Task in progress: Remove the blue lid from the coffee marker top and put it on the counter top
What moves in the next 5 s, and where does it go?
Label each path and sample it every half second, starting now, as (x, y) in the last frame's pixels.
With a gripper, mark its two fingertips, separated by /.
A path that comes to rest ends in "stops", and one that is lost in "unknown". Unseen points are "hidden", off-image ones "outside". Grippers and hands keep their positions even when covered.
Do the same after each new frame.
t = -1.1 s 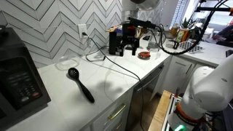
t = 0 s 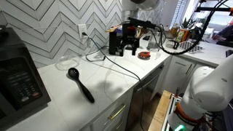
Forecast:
gripper: (133, 55)/(122, 57) (133, 47)/(122, 47) (144, 27)/(133, 26) (145, 21)/(135, 22) (143, 23)/(133, 24) (148, 26)/(138, 27) (142, 27)/(133, 27) (137, 28)/(128, 25) (133, 31)/(128, 30) (132, 30)/(125, 27) (129, 32)/(124, 30)

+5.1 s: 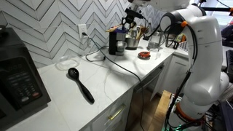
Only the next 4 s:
blue plastic lid: (118, 29) (118, 29) (118, 28) (120, 26) (122, 23) (124, 22) (128, 36) (133, 50) (136, 60)
wooden slotted spoon: (113, 29) (113, 29) (110, 30) (105, 38) (100, 47) (95, 54) stops
gripper: (128, 32)/(123, 30) (126, 30)/(124, 30) (125, 27)/(124, 26) (125, 25)/(124, 25) (125, 19)/(124, 19) (133, 21)/(132, 20) (138, 33)/(137, 33) (141, 45)/(140, 44) (146, 60)/(143, 59)

